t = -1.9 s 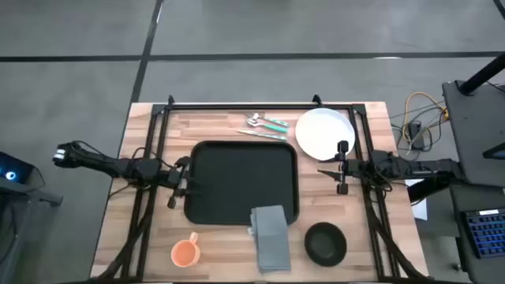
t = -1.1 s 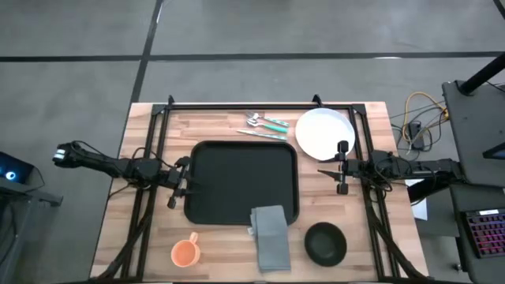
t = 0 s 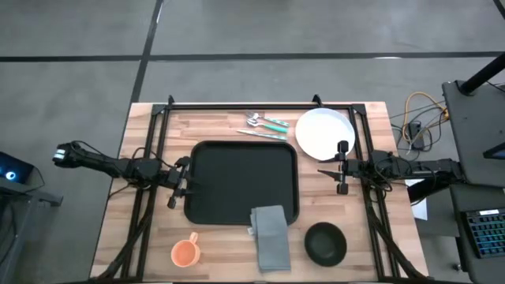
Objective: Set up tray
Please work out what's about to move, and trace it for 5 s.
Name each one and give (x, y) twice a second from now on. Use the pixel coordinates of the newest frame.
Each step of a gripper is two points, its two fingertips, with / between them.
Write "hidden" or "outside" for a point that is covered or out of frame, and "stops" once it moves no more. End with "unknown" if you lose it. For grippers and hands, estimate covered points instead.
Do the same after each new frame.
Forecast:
robot's left gripper: (203, 187)/(201, 192) (203, 187)/(201, 192) (203, 187)/(201, 192) (203, 187)/(201, 192) (203, 187)/(201, 192) (203, 187)/(201, 192) (203, 184)/(201, 190) (200, 178)/(198, 185) (209, 187)/(206, 193) (206, 201)/(202, 207) (199, 223)/(195, 229)

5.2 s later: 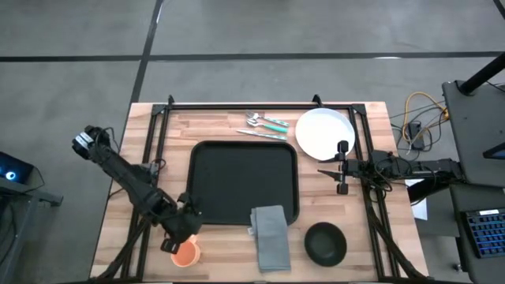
orange mug: (185, 252) (185, 252) (185, 252) (185, 252) (188, 252) (194, 236) (200, 220) (207, 201) (209, 175) (208, 156) (204, 150)
robot's left gripper: (193, 228)/(190, 235) (183, 232)/(182, 239) (186, 236)/(185, 243) (189, 240)/(189, 247) (188, 244)/(188, 244) (190, 242)/(190, 242) (193, 213)/(193, 213) (204, 188)/(204, 188) (208, 163)/(208, 163) (204, 148)/(204, 148) (200, 142)/(200, 142)

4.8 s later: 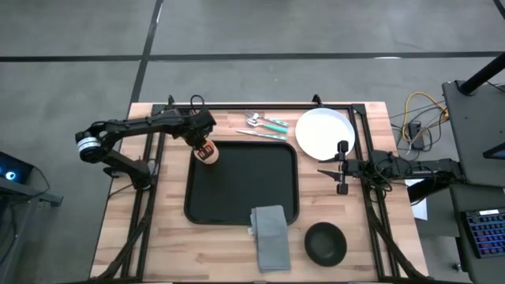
robot's left gripper: (202, 143)/(202, 143) (198, 142)/(198, 142) (196, 140)/(196, 140) (195, 140)/(196, 141) (195, 138)/(198, 141) (202, 126)/(205, 130) (205, 130)/(207, 134) (215, 148)/(217, 153) (231, 171)/(230, 177) (214, 178)/(212, 184) (203, 169)/(202, 175)

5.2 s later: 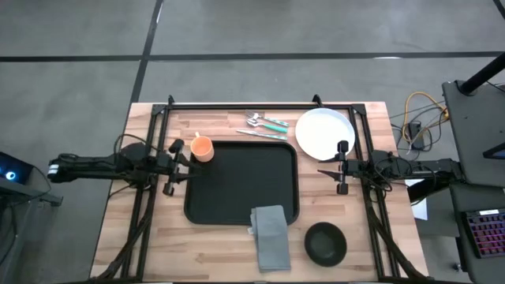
robot's right gripper: (317, 170)/(317, 163) (317, 170)/(317, 163) (317, 170)/(317, 163) (317, 170)/(317, 163) (317, 170)/(317, 163) (317, 170)/(317, 163) (317, 170)/(317, 163) (318, 170)/(318, 163) (318, 169)/(318, 163) (327, 175)/(325, 169) (323, 174)/(321, 167)

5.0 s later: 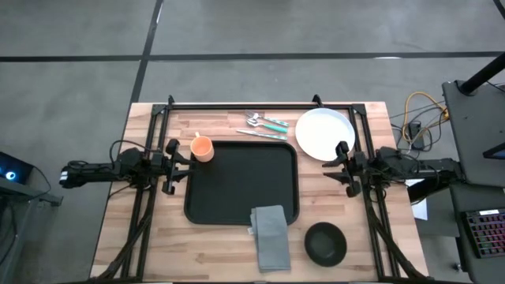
white plate: (325, 134) (325, 134) (325, 134) (325, 134) (325, 134) (326, 133) (327, 133) (326, 130) (311, 134) (294, 140) (274, 150)
robot's right gripper: (322, 173)/(321, 166) (315, 161)/(317, 155) (313, 160)/(315, 154) (314, 159)/(316, 154) (315, 161)/(318, 156) (314, 160)/(317, 155) (316, 157)/(316, 156) (313, 153)/(313, 152) (304, 152)/(304, 152) (298, 163)/(298, 163) (285, 175)/(284, 175)

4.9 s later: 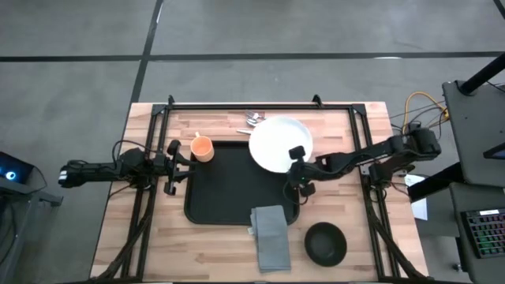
white plate: (281, 144) (254, 166) (240, 180) (230, 186) (224, 188) stops
robot's right gripper: (289, 171)/(289, 171) (271, 189)/(271, 189) (262, 202)/(262, 202) (252, 206)/(252, 206) (245, 208)/(245, 208) (244, 205)/(244, 205) (242, 206)/(240, 205) (243, 208)/(238, 202) (248, 206)/(243, 198) (256, 204)/(251, 197) (267, 211)/(262, 204)

